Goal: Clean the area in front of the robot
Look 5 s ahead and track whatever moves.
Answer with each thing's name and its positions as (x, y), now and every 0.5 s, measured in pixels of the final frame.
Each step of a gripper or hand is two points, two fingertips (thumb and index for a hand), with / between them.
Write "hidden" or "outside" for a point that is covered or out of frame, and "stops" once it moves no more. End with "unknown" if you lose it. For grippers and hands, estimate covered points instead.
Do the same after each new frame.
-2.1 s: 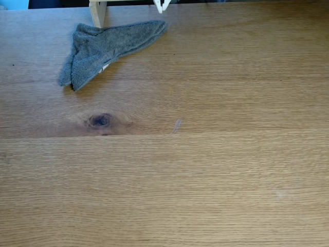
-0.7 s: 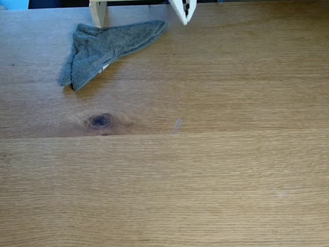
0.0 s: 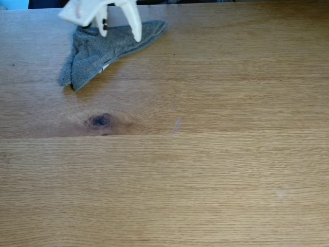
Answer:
grey cloth: (104, 48) (104, 48) (104, 48) (103, 49) (117, 43) (176, 31) (189, 58) (166, 76) (169, 55) (202, 59) (189, 56)
white robot gripper: (104, 36)/(138, 41) (80, 44)/(112, 54) (83, 50)/(105, 56) (86, 46)/(96, 49) (101, 31)/(112, 34) (173, 29)/(182, 29) (180, 60)/(188, 61) (147, 80)/(157, 81) (152, 61)/(161, 62) (194, 66)/(203, 64) (176, 63)/(185, 63)
human hand: outside (276, 6)/(271, 14) (299, 13)/(292, 27) (312, 11)/(305, 24) outside outside outside outside outside outside outside

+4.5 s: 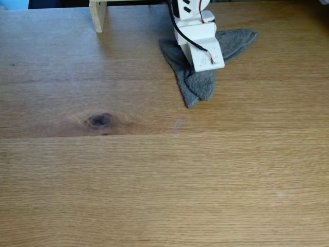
grey cloth: (202, 59) (189, 56) (182, 54) (196, 73) (201, 103) (201, 109) (208, 106) (215, 104) (204, 121) (165, 117) (138, 97)
white robot gripper: (194, 66)/(203, 64) (176, 63)/(185, 63) (165, 60)/(174, 61) (184, 71)/(194, 70) (190, 99)/(201, 97) (187, 115)/(199, 113) (196, 112)/(207, 110) (204, 109)/(215, 106) (190, 126)/(204, 125) (148, 119)/(161, 121) (120, 95)/(133, 98)

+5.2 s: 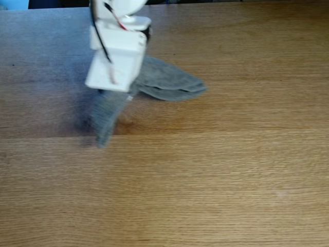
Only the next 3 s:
grey cloth: (135, 90) (82, 53) stops
white robot gripper: (116, 86)/(130, 89) (55, 42)/(68, 49) (62, 40)/(79, 47) (107, 35)/(113, 38) (151, 16)/(154, 15) (161, 16)/(164, 13) (155, 17)/(158, 14)

